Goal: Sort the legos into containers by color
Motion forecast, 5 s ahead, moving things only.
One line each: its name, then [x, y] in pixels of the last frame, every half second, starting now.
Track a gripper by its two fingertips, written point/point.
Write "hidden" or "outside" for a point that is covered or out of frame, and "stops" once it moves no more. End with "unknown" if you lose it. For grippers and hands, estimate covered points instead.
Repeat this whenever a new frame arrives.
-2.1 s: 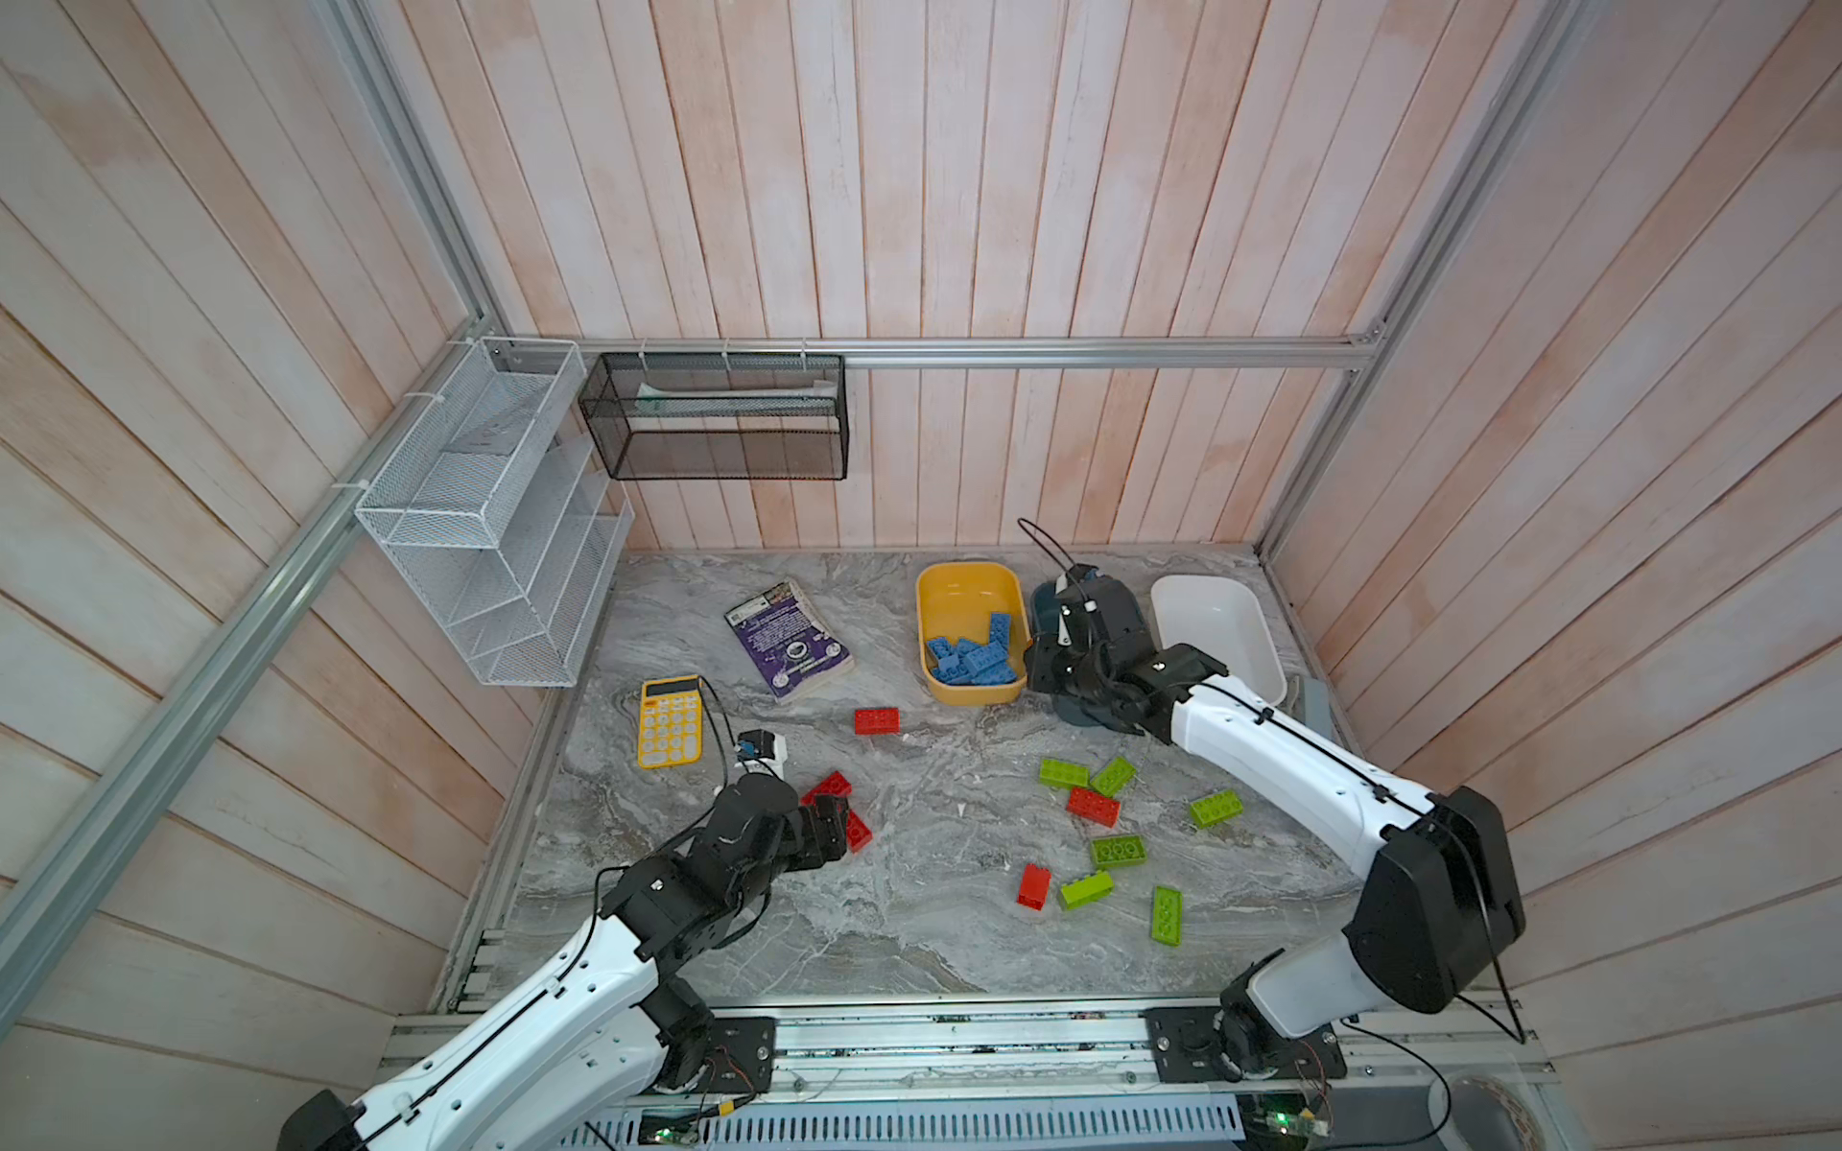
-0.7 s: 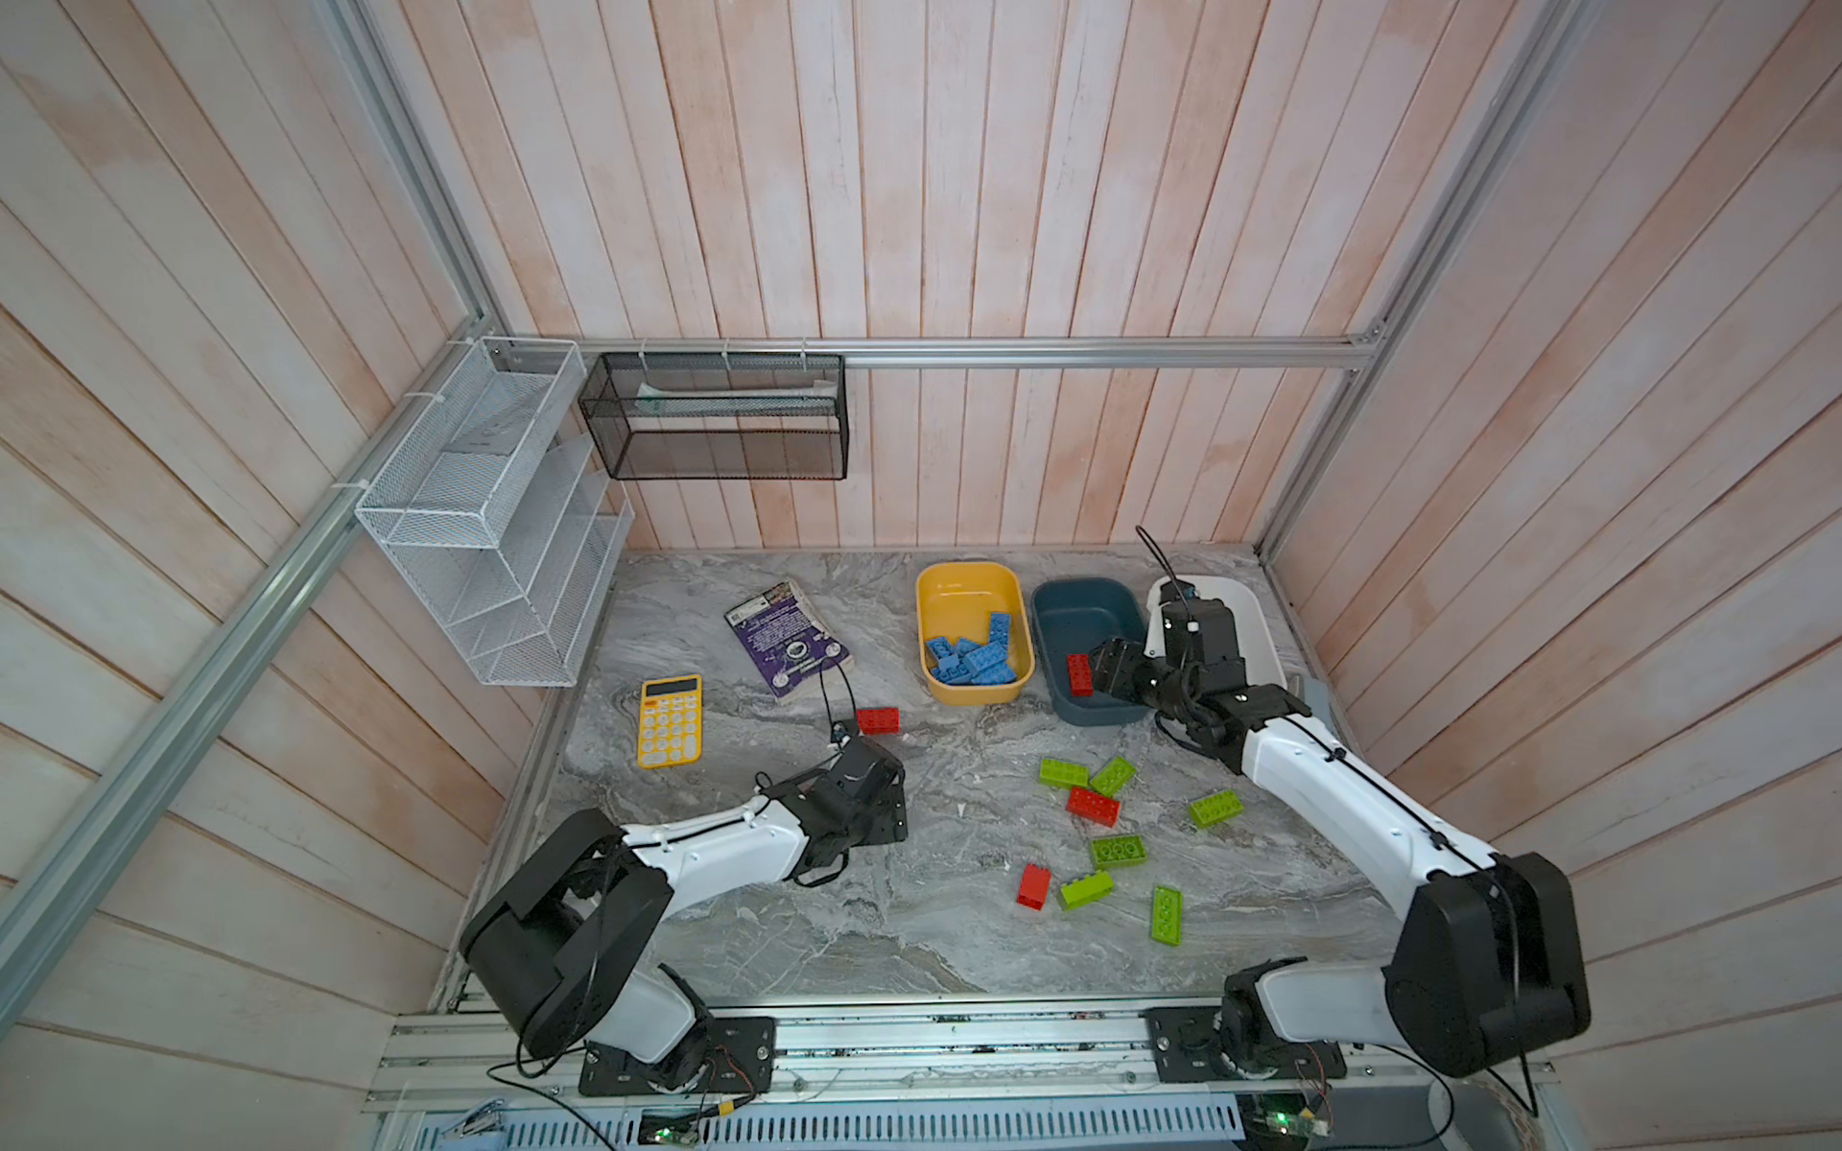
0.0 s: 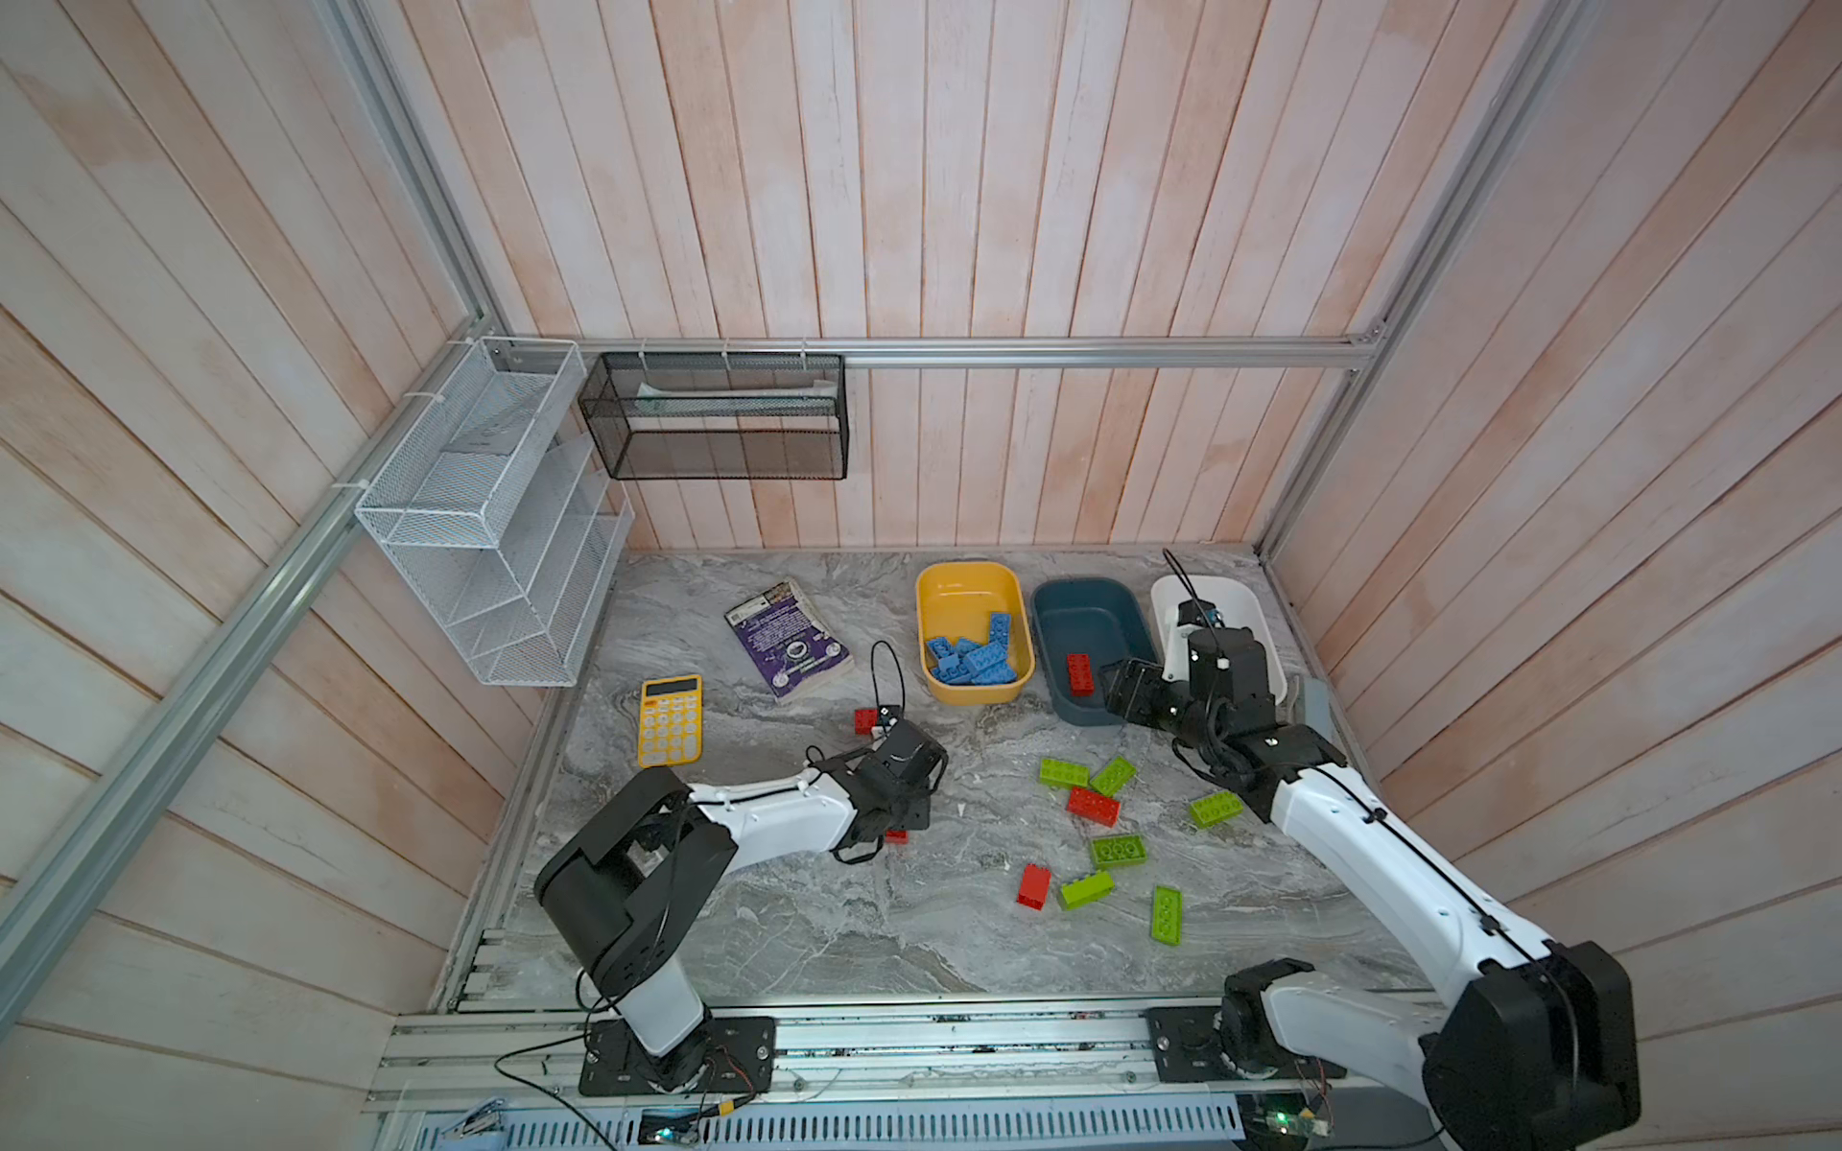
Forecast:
red lego brick: [895, 829] [971, 742] hidden [1117, 688] [1117, 688] [1117, 688] [1117, 688] [1117, 688] hidden [1117, 688] [1117, 688]
red lego brick: [1091, 806] [1091, 806] [1091, 806] [1091, 806] [1091, 806] hidden hidden hidden hidden [1102, 673] [1105, 676]
left gripper: [932, 788]/[924, 829] [1004, 706]/[997, 742] [1079, 635]/[1074, 671] [1112, 608]/[1106, 653] [1047, 615]/[1041, 673] [973, 691]/[963, 751] [938, 734]/[925, 795] [903, 760]/[891, 823] [863, 780]/[861, 836] stops
right gripper: [1111, 665]/[1105, 708] [1117, 708]/[1125, 755] [1114, 745]/[1129, 796] [1100, 763]/[1119, 813] [1067, 788]/[1082, 829] [1053, 784]/[1055, 825] [1034, 787]/[1036, 825] [1013, 776]/[1016, 814] [1045, 657]/[1043, 699] [1081, 609]/[1073, 652] [1090, 612]/[1081, 657]

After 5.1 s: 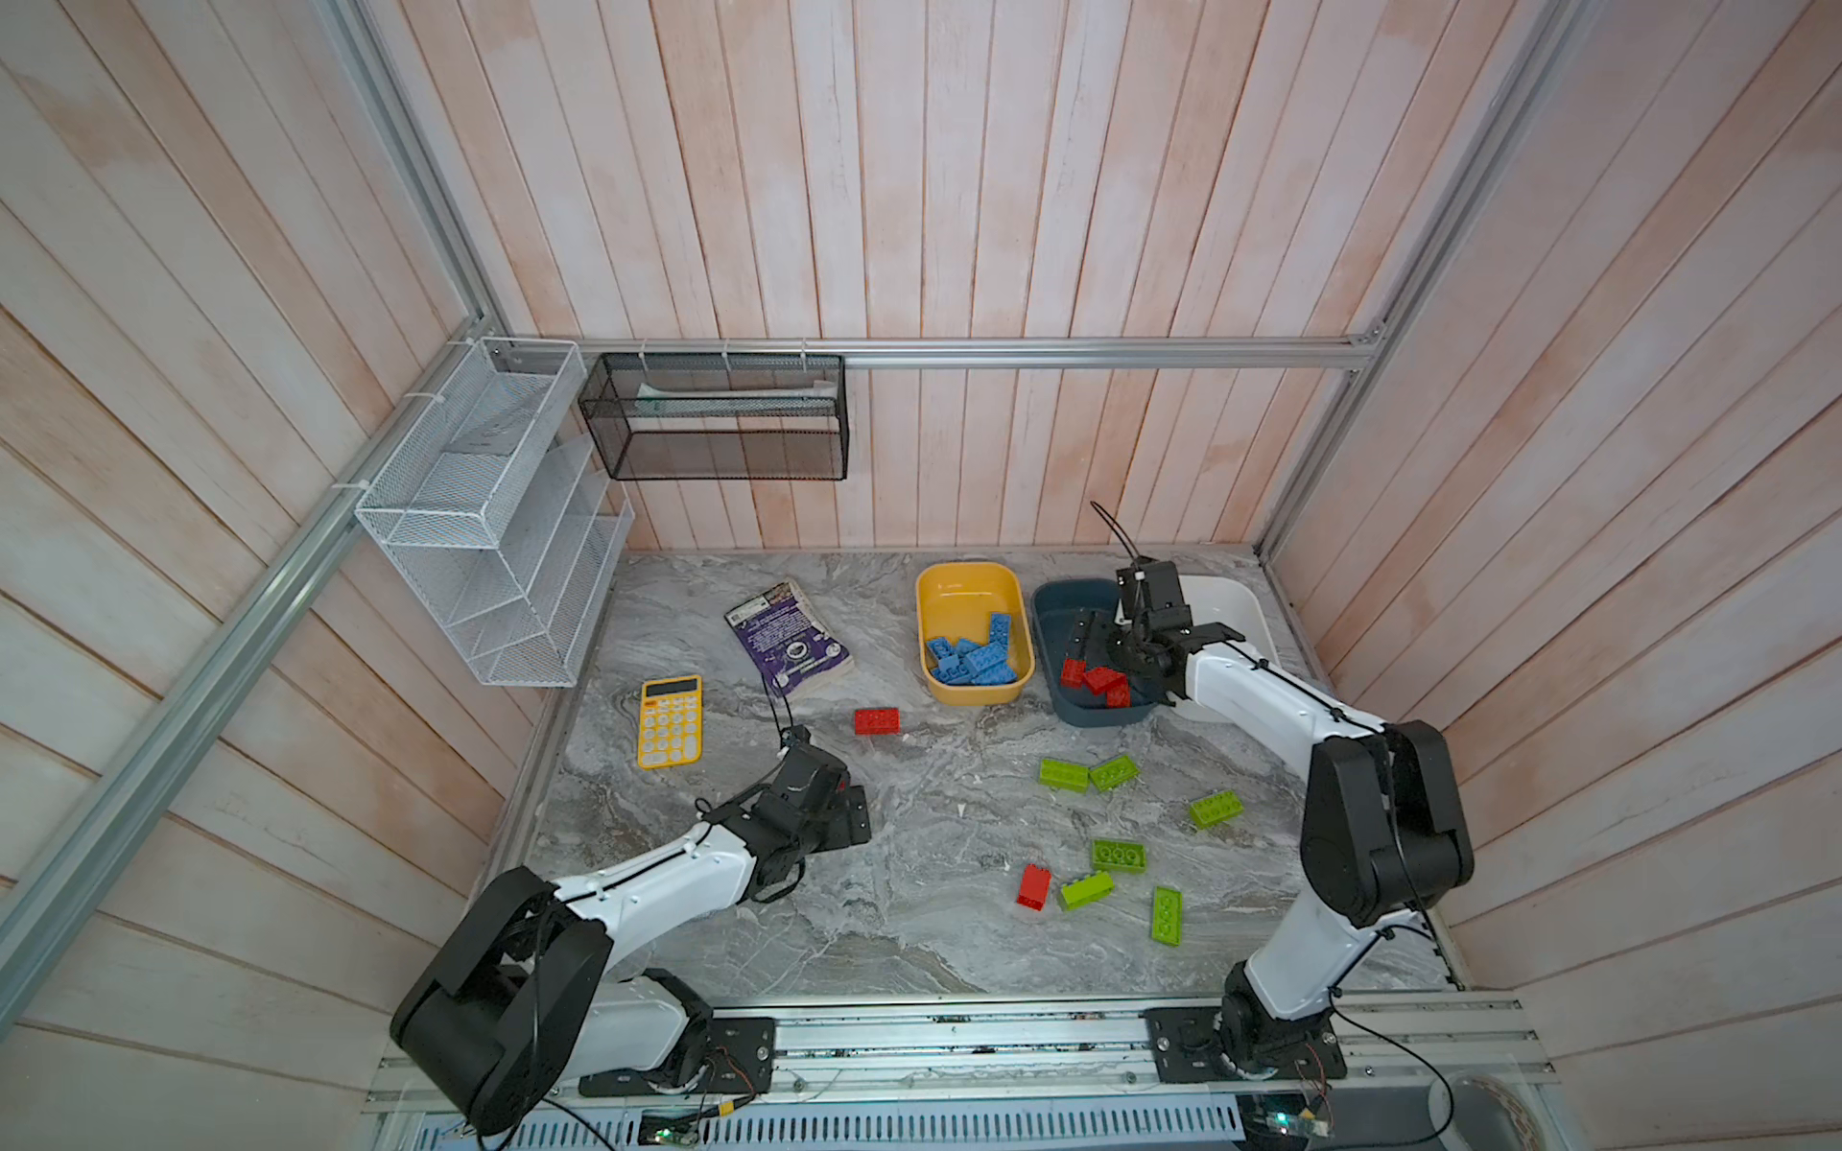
left gripper: [864, 786]/[869, 840] [887, 759]/[892, 806] [893, 756]/[892, 798] [911, 765]/[906, 803] [984, 684]/[975, 727] [1081, 638]/[1069, 678] [1120, 628]/[1106, 673] [1057, 615]/[1050, 671] [987, 680]/[981, 736] [939, 722]/[935, 779] [912, 731]/[910, 788]
right gripper: [1091, 613]/[1082, 659] [1095, 631]/[1082, 674] [1103, 651]/[1095, 694] [1108, 666]/[1102, 710] [1114, 680]/[1119, 727] [1152, 685]/[1153, 744] [1132, 695]/[1142, 757] [1095, 746]/[1111, 805] [1041, 838]/[1058, 889] [1007, 889]/[1020, 932] [996, 886]/[1004, 927]

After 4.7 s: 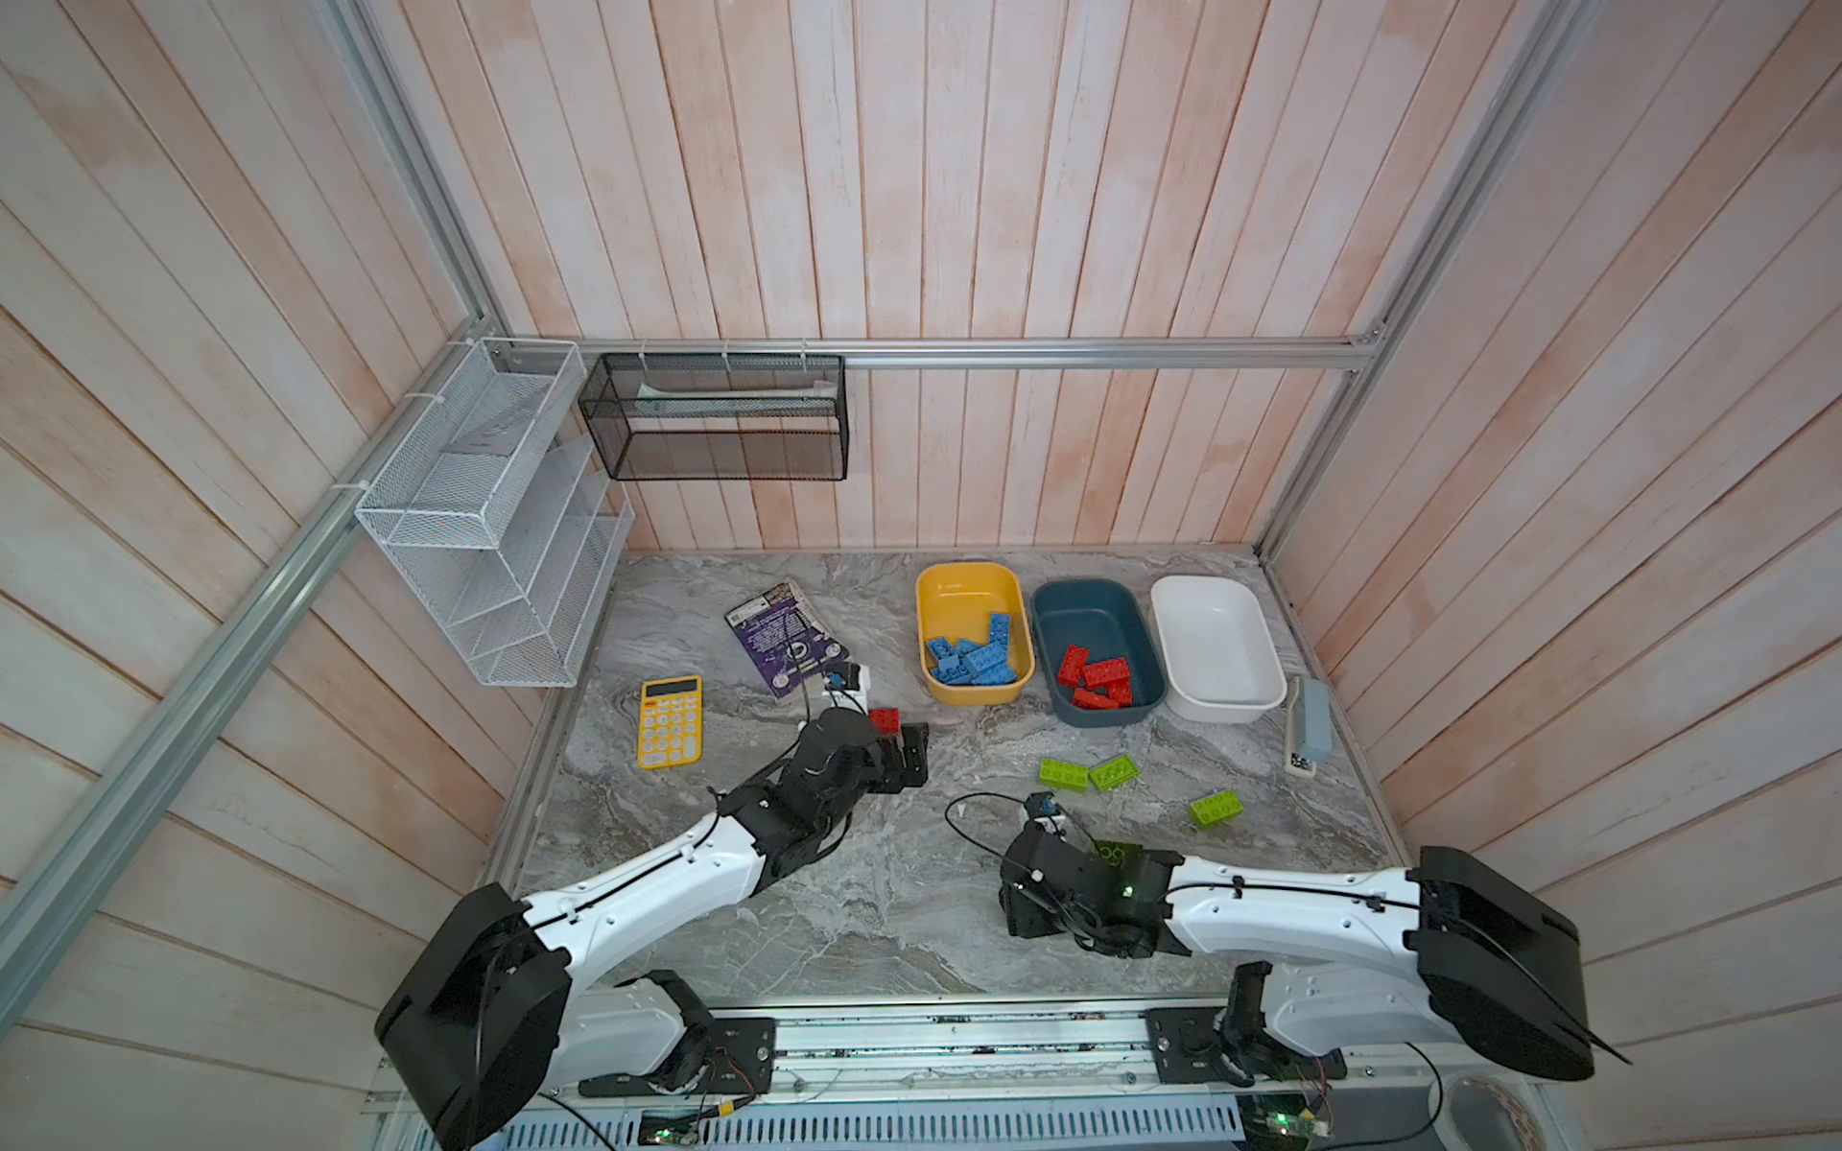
red lego brick: [875, 719] [875, 719] [875, 719] [875, 719] [875, 719] hidden hidden hidden hidden hidden [1094, 613]
left gripper: [927, 725]/[924, 783] [899, 740]/[899, 798] [880, 757]/[884, 815] [878, 764]/[884, 820] [886, 752]/[891, 805] [912, 714]/[912, 760] [917, 714]/[916, 753] [914, 711]/[909, 746] [948, 668]/[942, 703] [1045, 603]/[1036, 646] [1103, 606]/[1090, 649]
right gripper: [1001, 892]/[1010, 932] [992, 852]/[1000, 892] [1012, 748]/[1015, 788] [1062, 640]/[1055, 678] [1078, 613]/[1062, 652] [1065, 652]/[1060, 692] [1043, 713]/[1056, 754] [1048, 722]/[1066, 766] [1056, 722]/[1083, 774] [1059, 722]/[1091, 777] [1065, 728]/[1095, 782]

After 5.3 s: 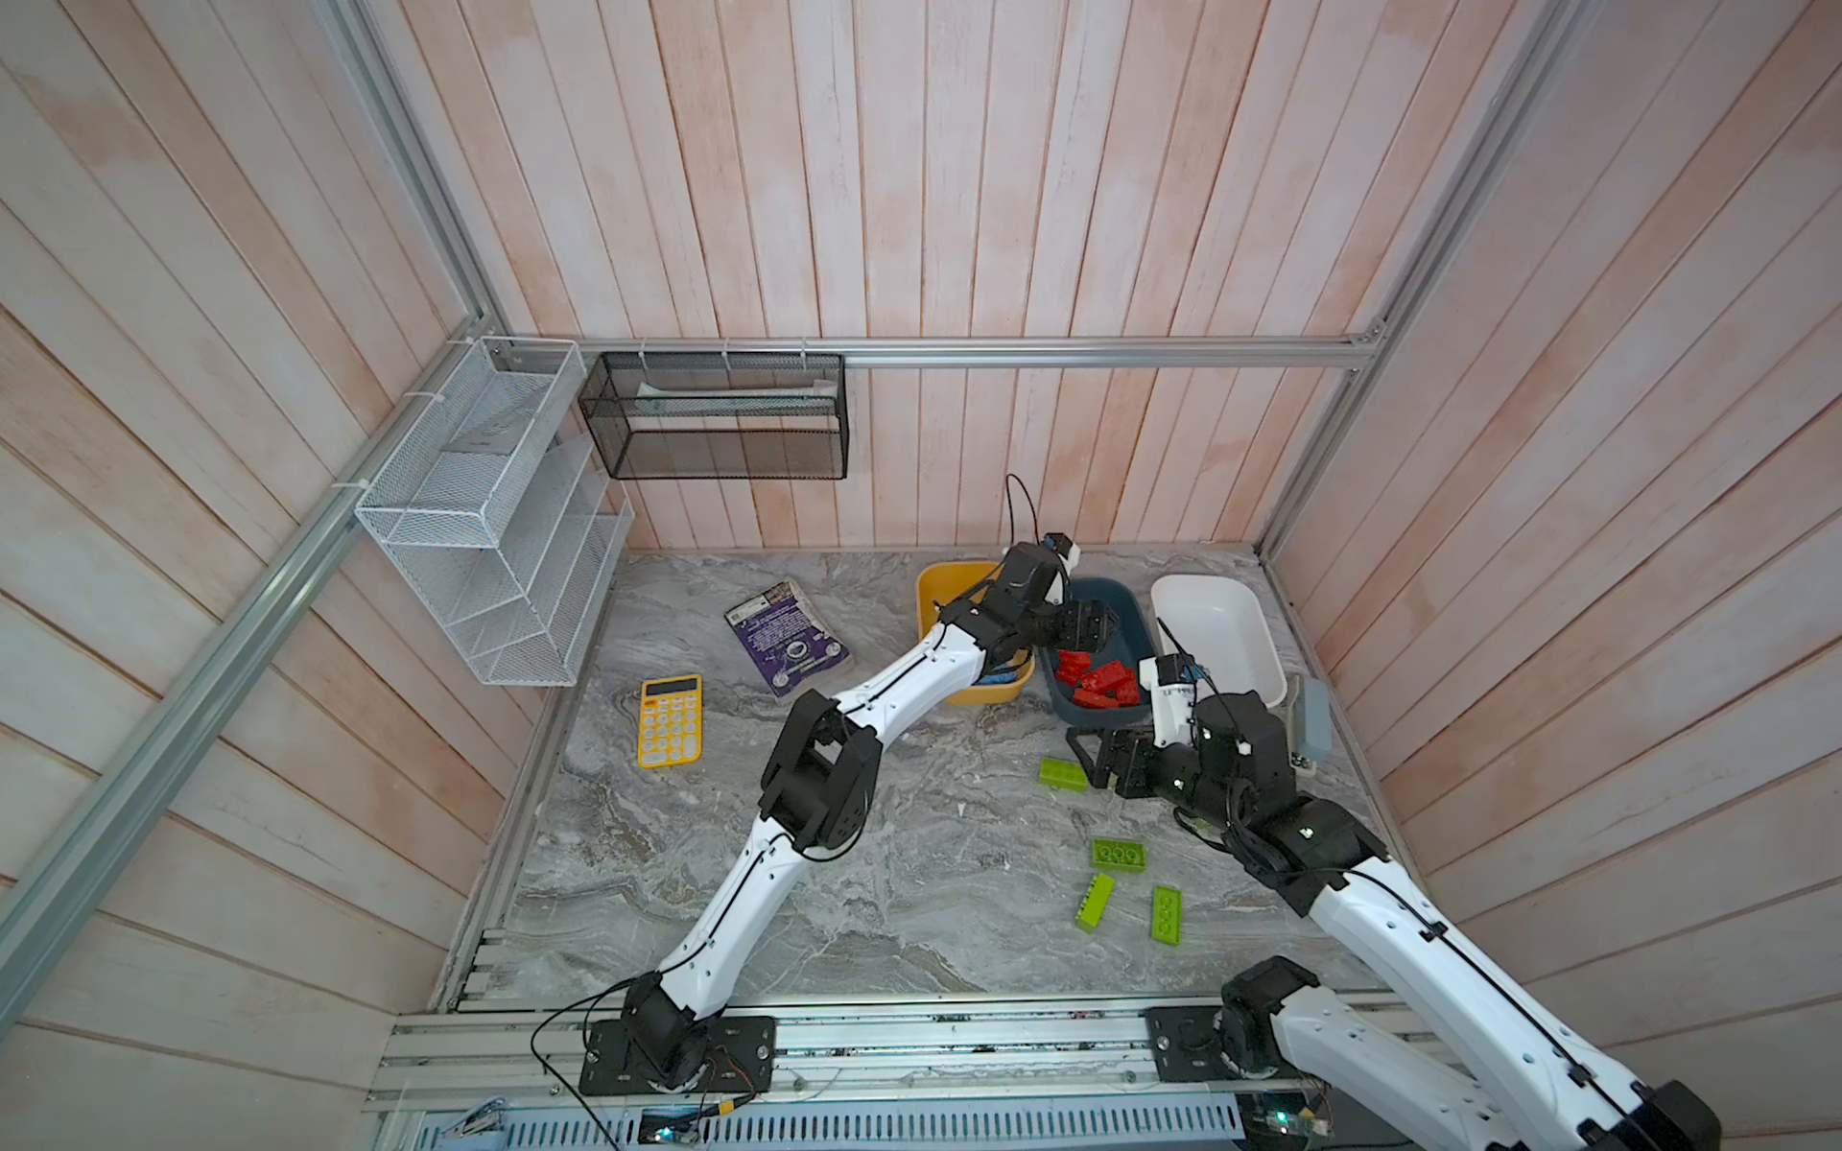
green lego brick: [1062, 771] hidden hidden hidden hidden hidden hidden hidden [1189, 668] hidden hidden
left gripper: [1114, 607]/[1099, 650] [1058, 629]/[1047, 679] [996, 671]/[987, 727] [935, 714]/[927, 774] [933, 726]/[922, 786] [935, 749]/[919, 809] [970, 788]/[950, 844] [998, 800]/[976, 853] [1048, 829]/[1019, 881] [1079, 898]/[1045, 946] [1062, 886]/[1027, 937]
right gripper: [1068, 731]/[1097, 786] [1053, 738]/[1073, 790] [1036, 740]/[1045, 788] [1019, 742]/[1016, 786] [1024, 747]/[1023, 790] [1078, 661]/[1071, 702] [1185, 623]/[1170, 651] [1212, 599]/[1188, 630] [1183, 570]/[1157, 613] [1123, 676]/[1110, 722] [1090, 729]/[1085, 776]

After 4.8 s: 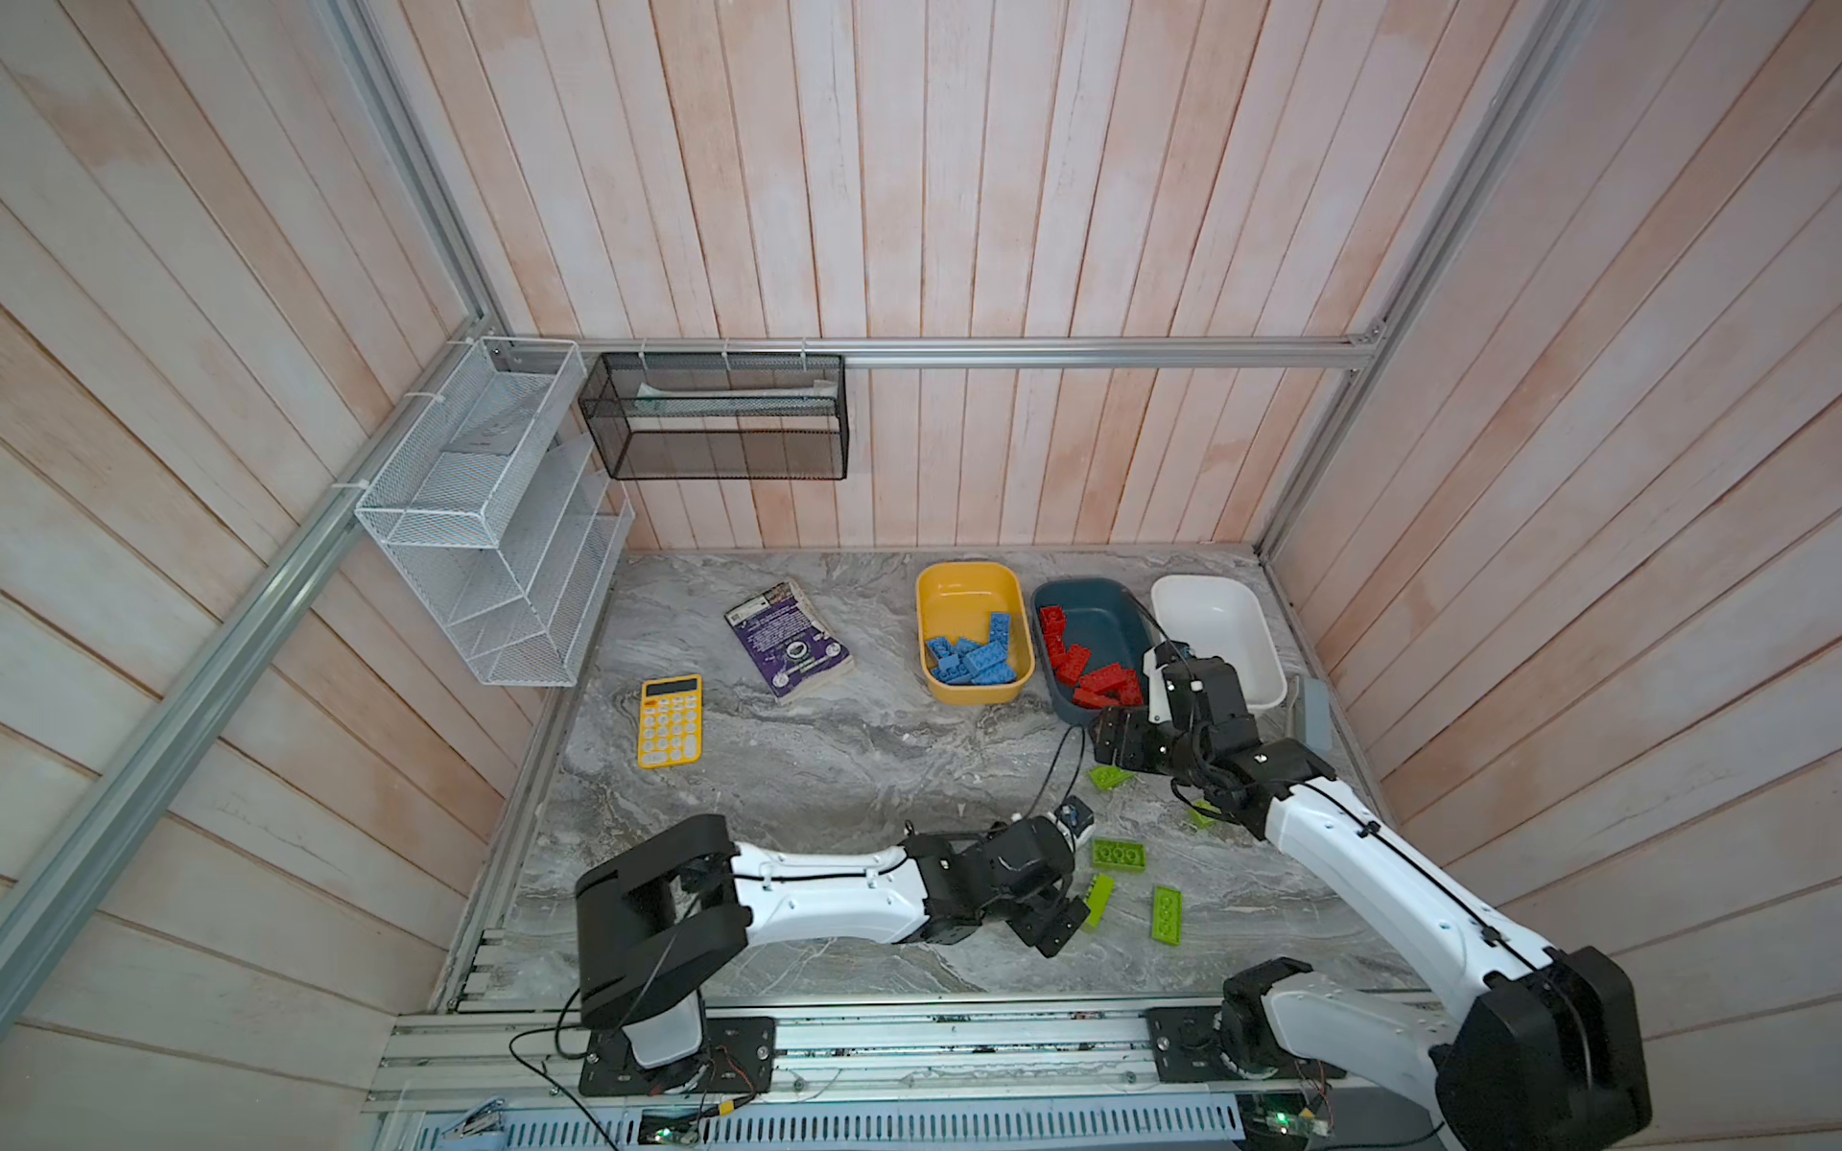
green lego brick: [1114, 771] hidden hidden hidden hidden hidden hidden [1226, 659] hidden [1232, 653] [1232, 653]
left gripper: [1088, 909]/[1050, 955] [1010, 840]/[978, 901] [981, 826]/[958, 889] [977, 818]/[958, 879] [1002, 809]/[974, 871] [1067, 782]/[1031, 841] [1113, 770]/[1077, 823] [1112, 781]/[1075, 831] [1074, 819]/[1033, 872] [1042, 865]/[1001, 920] [1042, 871]/[1001, 928]
right gripper: [1099, 714]/[1094, 760] [1071, 760]/[1068, 809] [1059, 740]/[1056, 788] [1069, 744]/[1067, 786] [1086, 725]/[1083, 765] [1164, 653]/[1152, 690] [1219, 601]/[1195, 637] [1187, 592]/[1164, 632] [1112, 677]/[1102, 724] [1075, 799]/[1075, 854] [1081, 819]/[1078, 871]

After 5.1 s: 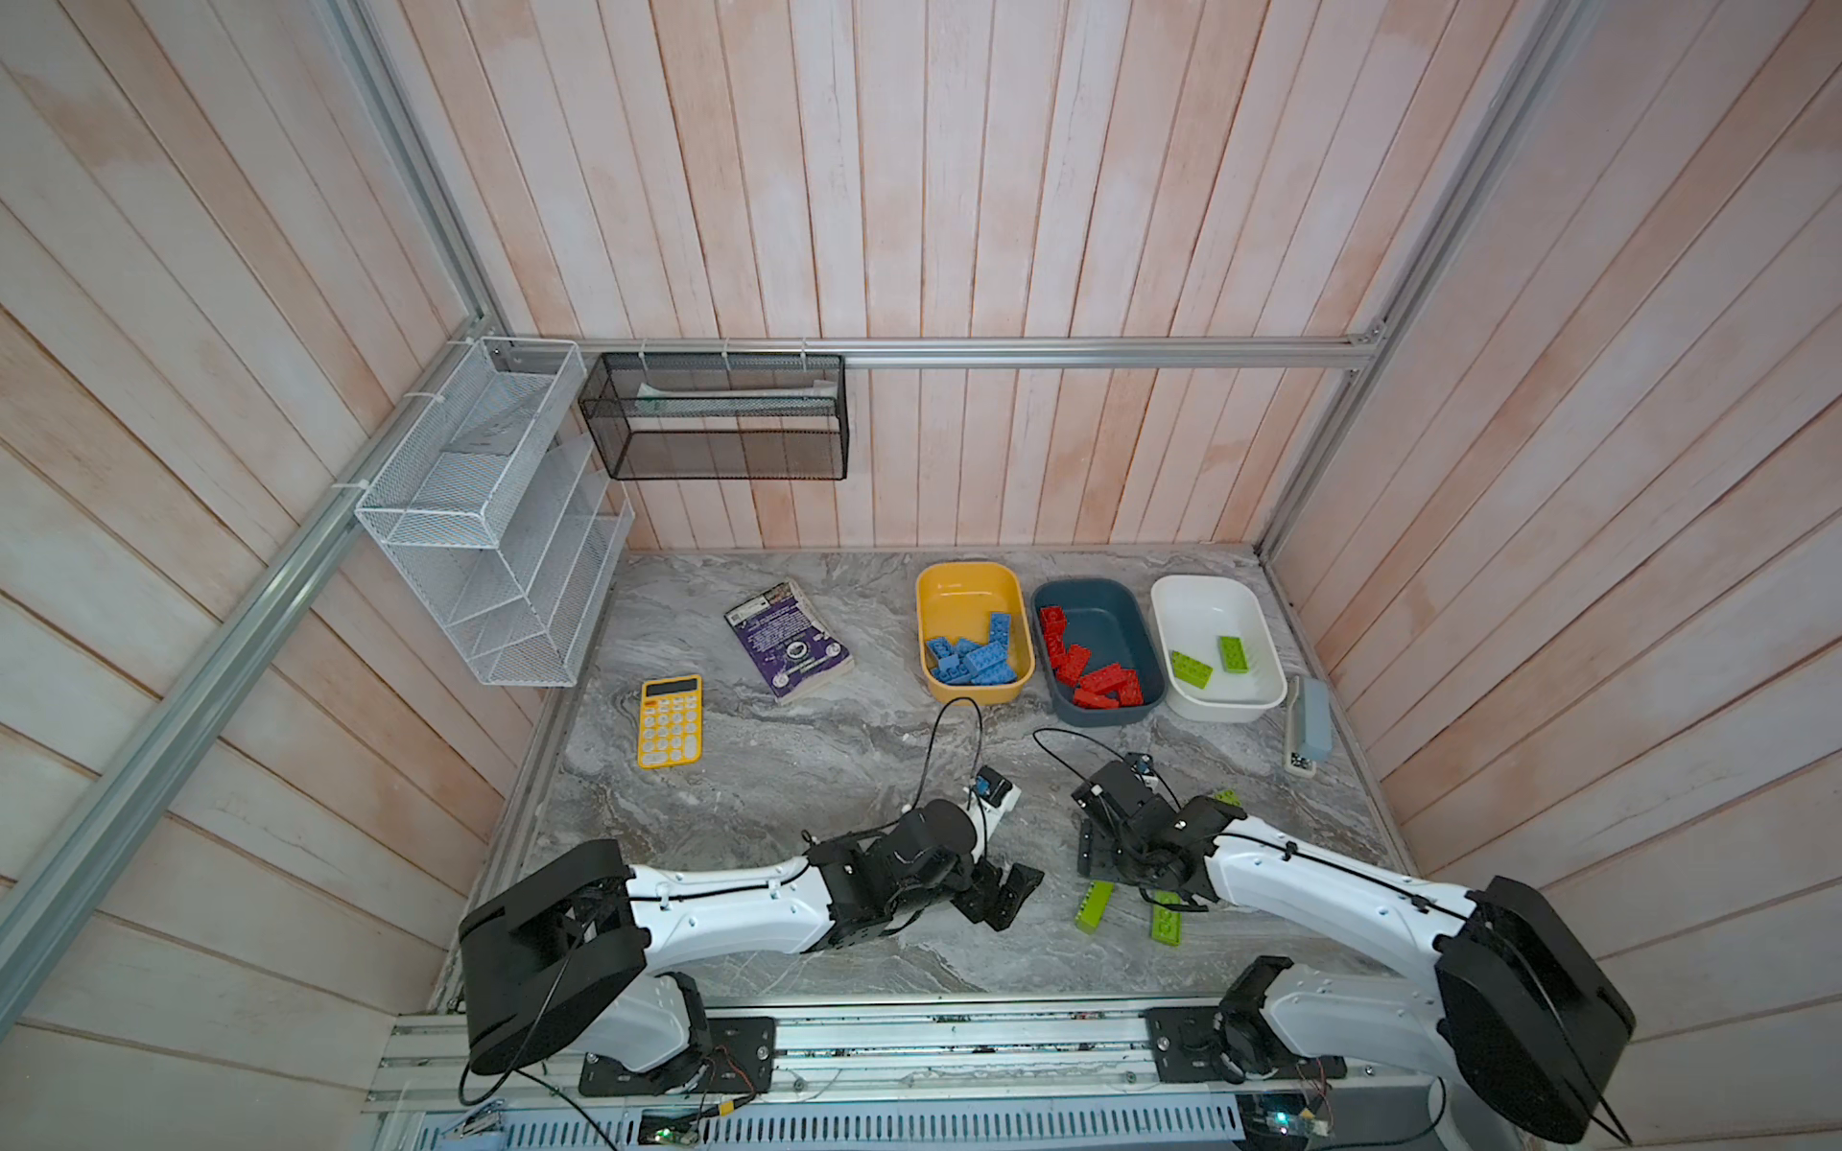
left gripper: [1042, 872]/[1001, 929] [1043, 870]/[1003, 925] [1065, 840]/[1027, 895] [1102, 817]/[1062, 869] [1108, 817]/[1068, 866] [1098, 817]/[1058, 871] [1039, 840]/[1001, 897] [995, 861]/[961, 921] [983, 863]/[943, 926] stops
right gripper: [1082, 823]/[1079, 875] [1089, 824]/[1086, 867] [1142, 719]/[1135, 758] [1200, 619]/[1180, 653] [1220, 622]/[1197, 650] [1208, 601]/[1180, 638] [1101, 663]/[1090, 711] [1035, 796]/[1049, 847] [1055, 852]/[1065, 906] [1061, 847]/[1066, 901] [1054, 830]/[1058, 877]

